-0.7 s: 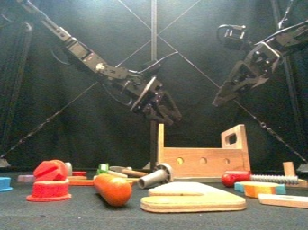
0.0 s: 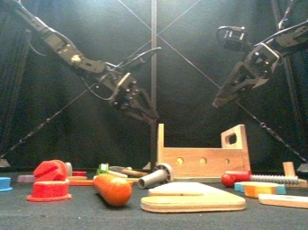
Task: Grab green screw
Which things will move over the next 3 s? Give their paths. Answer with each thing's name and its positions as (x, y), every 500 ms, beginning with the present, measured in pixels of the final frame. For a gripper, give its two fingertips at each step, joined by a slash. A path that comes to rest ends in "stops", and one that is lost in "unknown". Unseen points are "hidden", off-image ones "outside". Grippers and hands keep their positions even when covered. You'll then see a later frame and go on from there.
left gripper: (152, 122)/(158, 118) (108, 133)/(112, 130) (100, 162)/(104, 159) (99, 174)/(103, 171) (101, 174)/(104, 171) (102, 173)/(105, 170) (104, 172)/(106, 169)
right gripper: (216, 108)/(213, 105) (217, 112)/(214, 109) (217, 114)/(214, 112) stops

